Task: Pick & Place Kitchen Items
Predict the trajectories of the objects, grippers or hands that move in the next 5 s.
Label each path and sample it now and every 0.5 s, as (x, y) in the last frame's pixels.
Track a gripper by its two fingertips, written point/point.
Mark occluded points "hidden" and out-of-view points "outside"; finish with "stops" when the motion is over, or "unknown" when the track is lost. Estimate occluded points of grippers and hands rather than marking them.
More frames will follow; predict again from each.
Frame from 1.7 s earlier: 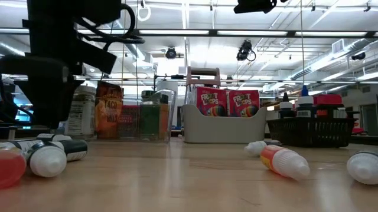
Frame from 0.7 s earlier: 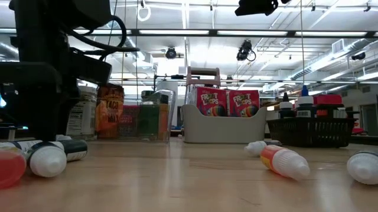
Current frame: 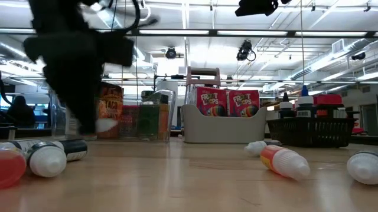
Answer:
small dark dropper bottle with white cap: (94, 126) (195, 62) (215, 47) (228, 23) (234, 10) (234, 10) (242, 25) (271, 43) (313, 67) (331, 83) hidden
robot's left gripper: (90, 132)/(88, 132) (200, 67)/(203, 62) (217, 53)/(220, 49) (229, 30)/(232, 26) (235, 12)/(238, 7) (232, 16)/(236, 11) (229, 20)/(235, 14) (218, 33)/(227, 30) (221, 31)/(229, 28) stops
robot's right gripper: (240, 6)/(236, 14) (277, 36)/(269, 43) (276, 49)/(271, 53) (246, 3)/(241, 15) outside/(226, 5) outside/(222, 6) (224, 5)/(223, 10) (262, 35)/(260, 38) (303, 63)/(302, 66) (314, 94)/(312, 95) (310, 95)/(308, 98)

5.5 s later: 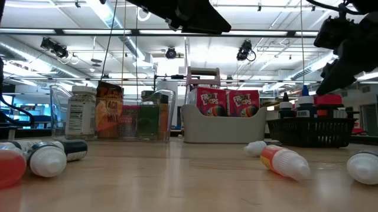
robot's left gripper: (221, 31)/(229, 28) (221, 31)/(229, 28) (221, 31)/(229, 28) (221, 31)/(229, 28) (221, 31)/(229, 28) (225, 25)/(234, 18) outside (145, 1)/outside (148, 11)/outside stops
robot's right gripper: (324, 87)/(318, 94) outside/(286, 4) outside outside outside (283, 2)/(266, 16) (284, 61)/(259, 71) (263, 129)/(241, 131) (264, 153)/(248, 151) (260, 145)/(254, 145) (291, 89)/(288, 91)

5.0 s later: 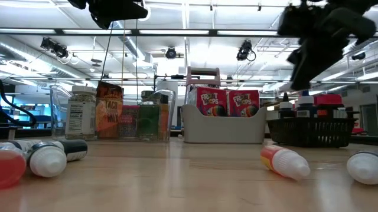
robot's right gripper: (291, 89)/(288, 91) (314, 80)/(313, 80) (312, 101)/(312, 100) (310, 56)/(306, 61) (337, 16)/(312, 29) (363, 47)/(306, 65) outside/(330, 154) outside/(329, 171) (375, 176)/(333, 172) (377, 177)/(339, 173) (369, 175)/(335, 172)

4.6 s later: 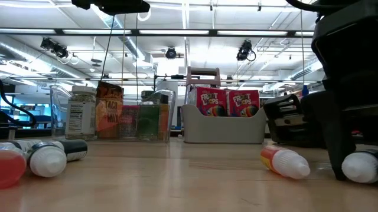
small dark dropper bottle with white cap: (364, 165) (364, 165) (361, 86) (335, 34) hidden hidden hidden hidden hidden hidden hidden
robot's left gripper: (149, 6)/outside (149, 6)/outside (150, 6)/outside outside/(143, 2) (155, 6)/outside (158, 11)/outside (158, 10)/outside (158, 10)/outside (155, 2)/outside (155, 4)/outside (154, 2)/outside
robot's right gripper: outside/(337, 173) (367, 173)/(332, 171) (365, 73)/(335, 81) (333, 46)/(322, 51) (331, 92)/(329, 92) (314, 105)/(314, 105) (307, 104)/(308, 102) (281, 46)/(283, 47) outside outside outside

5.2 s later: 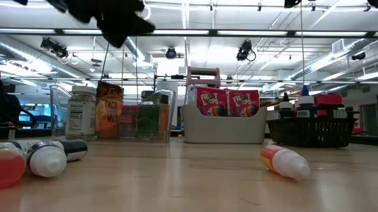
black dropper bottle with white cap: (45, 158) (45, 158) (45, 158) (45, 158) (45, 158) (45, 158) (45, 158) (45, 158) (54, 159) (60, 159) (62, 159)
robot's left gripper: (154, 23)/(144, 0) (134, 46)/(113, 13) (61, 110)/(42, 82) (47, 124)/(34, 99) (38, 117)/(4, 93) (49, 97)/outside (82, 91)/(48, 80) (72, 107)/(34, 88) (56, 137)/outside (45, 165)/outside (47, 165)/(8, 175)

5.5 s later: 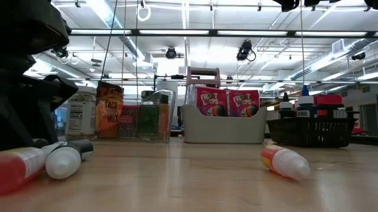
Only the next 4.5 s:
white-labelled dropper bottle with white cap: (26, 148) (101, 79) (165, 22) hidden hidden hidden hidden hidden hidden hidden
robot's left gripper: (52, 164)/(35, 169) (115, 89)/(114, 87) (189, 7)/(192, 2) outside outside outside outside outside outside outside
robot's right gripper: outside outside (232, 0)/(230, 8) (220, 1)/(215, 15) outside outside outside outside outside outside/(193, 4)

